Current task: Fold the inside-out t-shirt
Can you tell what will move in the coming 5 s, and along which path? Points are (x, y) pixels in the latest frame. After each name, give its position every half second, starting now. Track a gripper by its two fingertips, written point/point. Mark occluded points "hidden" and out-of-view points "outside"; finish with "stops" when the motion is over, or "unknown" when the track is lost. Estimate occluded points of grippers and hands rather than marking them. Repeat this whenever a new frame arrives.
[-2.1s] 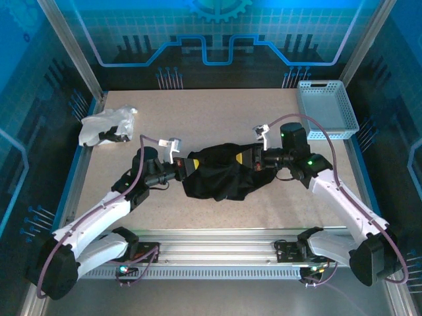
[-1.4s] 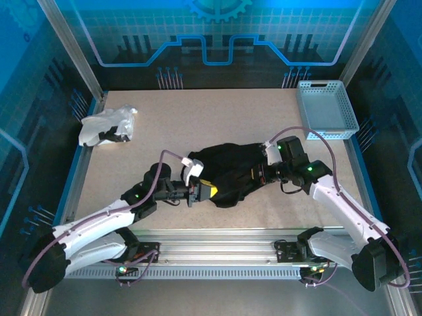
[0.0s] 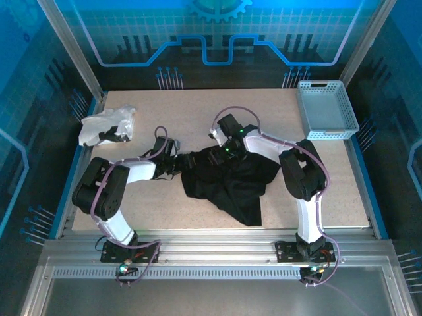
black t-shirt with floral print: (232, 178) (215, 145) (206, 139) (206, 160) (206, 160) (209, 161) (211, 167) (208, 169) (208, 169) (208, 169) (212, 161)
robot's left gripper: (186, 167)/(193, 164) (193, 143)/(193, 143) (182, 138)/(182, 138) (172, 172)/(183, 169) (190, 173)/(196, 172) (192, 146)/(192, 146) (187, 133)/(188, 133) (146, 141)/(146, 141) (147, 146)/(148, 146) (148, 146)/(148, 146) (152, 142)/(152, 142)
robot's right gripper: (213, 160)/(224, 154) (221, 132)/(221, 132) (232, 138)/(234, 136) (220, 169)/(230, 161) (206, 164)/(208, 163) (212, 134)/(212, 134) (222, 128)/(222, 128) (201, 156)/(208, 148) (213, 176)/(223, 167) (228, 157)/(228, 157) (251, 128)/(251, 128)

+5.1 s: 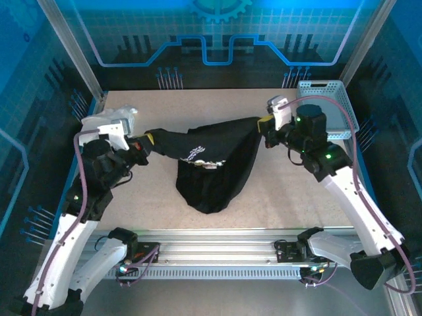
black t-shirt with floral print: (214, 158) (224, 134) (207, 127) (177, 129) (191, 154) (203, 170) (205, 171) (206, 171) (206, 172) (210, 172) (216, 173)
robot's left gripper: (150, 135)/(150, 135) (141, 103)/(141, 102) (127, 90)/(127, 90) (91, 47)/(92, 47) (189, 53)/(190, 53) (198, 123)/(211, 125) (163, 176)/(177, 174) (169, 179)/(183, 178) (185, 174)/(198, 177) (198, 168)/(198, 168) (204, 154)/(204, 154)
robot's right gripper: (260, 121)/(260, 121) (275, 77)/(275, 77) (272, 79)/(272, 79) (235, 108)/(235, 108) (227, 138)/(227, 138) (243, 164)/(253, 161) (197, 180)/(204, 170) (202, 166)/(202, 166) (204, 155)/(205, 155) (216, 147)/(216, 147) (240, 138)/(240, 137)

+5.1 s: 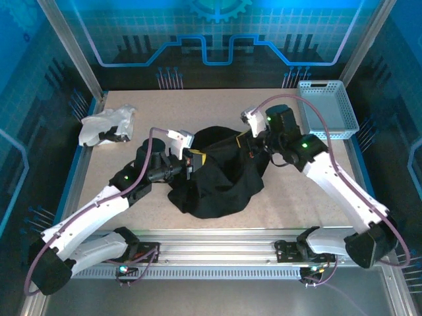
robot's left gripper: (204, 155)/(204, 155) (203, 161)/(203, 161) (202, 161)/(202, 161) (184, 158)/(187, 159) (185, 160)/(197, 164) (210, 169)/(217, 173) (217, 165)/(217, 165) (212, 150)/(212, 150) (211, 150)/(211, 150) (199, 145)/(199, 145) (201, 145)/(201, 145)
robot's right gripper: (240, 138)/(240, 138) (238, 156)/(245, 152) (224, 171)/(235, 160) (224, 157)/(224, 157) (219, 157)/(220, 157) (220, 154)/(221, 154) (221, 153)/(222, 153) (231, 148)/(238, 144) (219, 168)/(226, 162) (228, 162)/(228, 162) (222, 165)/(229, 158)

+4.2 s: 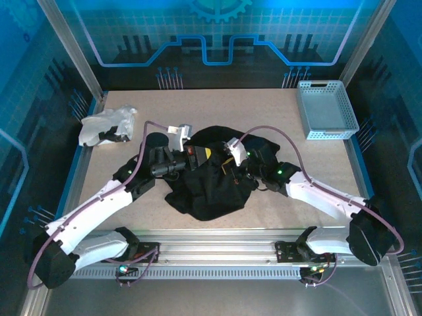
robot's left gripper: (209, 151)/(209, 151) (199, 145)/(199, 145) (201, 146)/(201, 146) (193, 146)/(193, 146) (184, 151)/(184, 151) (185, 160)/(193, 162) (186, 164)/(195, 166) (194, 160)/(203, 163) (197, 153)/(197, 153) stops
robot's right gripper: (224, 165)/(224, 165) (228, 162)/(230, 160) (216, 168)/(223, 159) (220, 154)/(220, 154) (213, 156)/(213, 156) (208, 152)/(208, 152) (210, 147)/(210, 147) (209, 147)/(209, 147) (213, 147)/(213, 147) (218, 149)/(218, 148) (229, 153)/(236, 149)

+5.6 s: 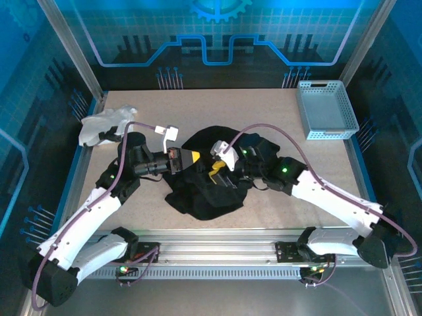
robot's left gripper: (199, 155)/(199, 155) (199, 154)/(199, 154) (193, 151)/(193, 151) (190, 145)/(190, 145) (182, 148)/(182, 148) (176, 158)/(183, 158) (191, 167)/(200, 170) (202, 166)/(202, 166) (198, 158)/(198, 158) (192, 164)/(192, 164) (180, 175)/(187, 176)
robot's right gripper: (211, 174)/(214, 168) (208, 169)/(211, 165) (218, 155)/(218, 155) (235, 151)/(235, 151) (224, 145)/(224, 145) (213, 142)/(213, 142) (212, 140)/(212, 140) (214, 140)/(214, 140) (227, 139)/(227, 139) (225, 144)/(225, 144) (207, 154)/(207, 153)

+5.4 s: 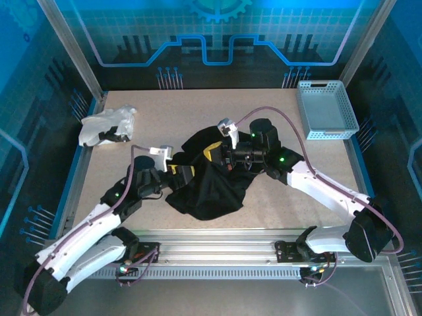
robot's left gripper: (183, 168)/(193, 169) (179, 168)/(181, 168) (184, 167)/(185, 167) (186, 168)/(187, 168) (189, 170)/(189, 170) (202, 166)/(202, 166) (200, 164)/(201, 164) (199, 164)/(199, 164) (198, 162)/(198, 162) (197, 160)/(198, 160) (197, 163)/(200, 163)
robot's right gripper: (205, 152)/(205, 152) (214, 147)/(214, 147) (227, 146)/(227, 146) (239, 148)/(239, 148) (244, 147)/(244, 147) (243, 155)/(246, 154) (226, 166)/(232, 156) (217, 170)/(221, 159) (215, 184)/(224, 172) (227, 169)/(228, 169) (232, 156)/(232, 156)

